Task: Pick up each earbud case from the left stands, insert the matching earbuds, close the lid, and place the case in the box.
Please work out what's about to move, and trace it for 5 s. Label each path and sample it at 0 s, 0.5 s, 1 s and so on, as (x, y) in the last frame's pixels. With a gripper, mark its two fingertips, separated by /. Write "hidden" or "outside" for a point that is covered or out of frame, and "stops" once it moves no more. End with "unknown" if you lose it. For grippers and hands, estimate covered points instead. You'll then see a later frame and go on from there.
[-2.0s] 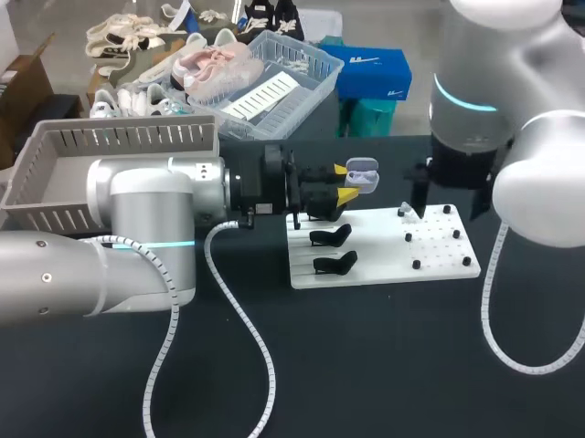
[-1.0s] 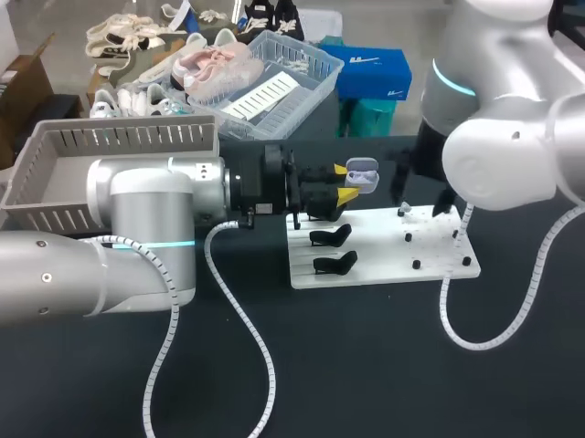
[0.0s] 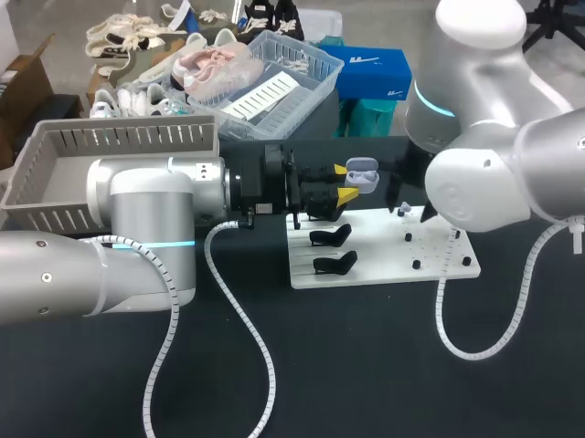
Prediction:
purple earbud: (405, 208) (405, 208) (405, 208) (405, 208) (405, 209) (406, 209) (412, 205) (419, 201) (446, 206) (456, 214) (438, 209)
robot's right gripper: (396, 210)/(423, 219) (393, 210)/(415, 217) (396, 211)/(415, 217) (397, 210)/(415, 216) (399, 210)/(413, 215) (402, 211)/(410, 214) (404, 207)/(412, 210) (416, 202)/(424, 205) (445, 204)/(454, 206) (455, 219)/(465, 220) (434, 212)/(444, 211)

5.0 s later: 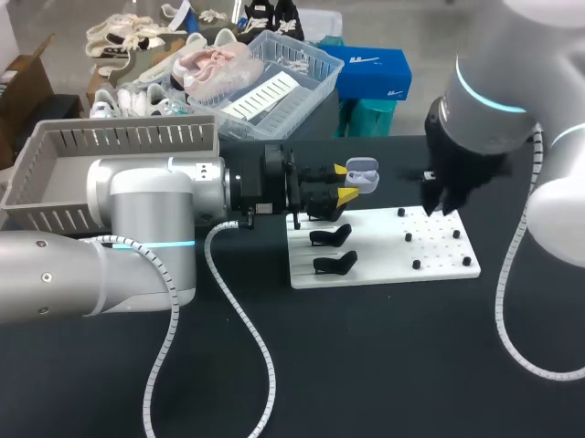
purple earbud: (438, 209) (409, 188) (386, 171) (376, 167) (369, 169) (363, 172) stops
robot's right gripper: (434, 212)/(444, 211) (402, 188)/(412, 187) (379, 171)/(388, 170) (372, 166)/(381, 164) (363, 173)/(372, 171) (358, 173)/(366, 171) (358, 172)/(366, 170) (357, 173)/(365, 171) stops

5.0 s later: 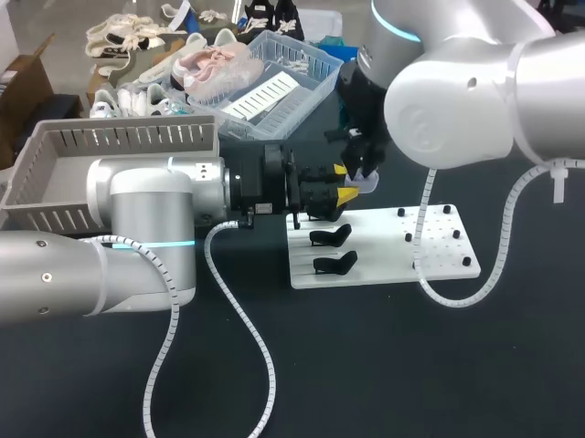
purple earbud case: (362, 177) (362, 177) (362, 177) (362, 177) (362, 177) (363, 178) (362, 180) (362, 181) (359, 178) (306, 175) (241, 172)
robot's left gripper: (355, 178)/(357, 191) (356, 178)/(358, 191) (356, 178)/(358, 191) (356, 178)/(358, 191) (356, 178)/(358, 191) (356, 178)/(358, 191) (356, 178)/(358, 191) (356, 178)/(358, 191) (355, 178)/(357, 191) (305, 158)/(308, 171) (233, 162)/(237, 175)
robot's right gripper: (353, 175)/(362, 173) (350, 176)/(364, 172) (350, 174)/(365, 170) (359, 154)/(375, 151) (359, 149)/(376, 146) (359, 155)/(376, 153) (359, 162)/(376, 160) (371, 160)/(389, 157) (398, 185)/(419, 181) (423, 206)/(443, 205) (427, 213)/(446, 212)

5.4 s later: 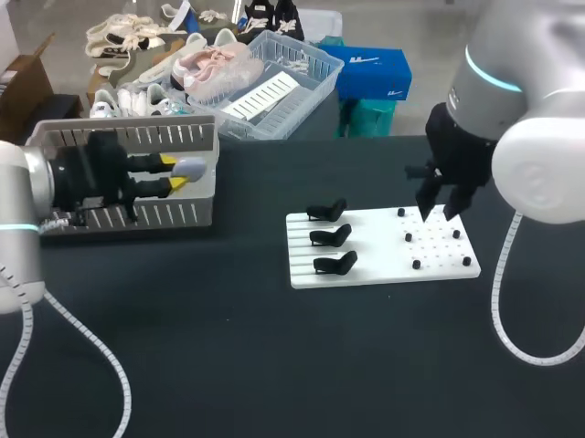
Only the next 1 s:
purple earbud case: (188, 170) (173, 155) (165, 146)
robot's left gripper: (180, 167)/(185, 180) (158, 159)/(164, 170) (163, 142)/(170, 153)

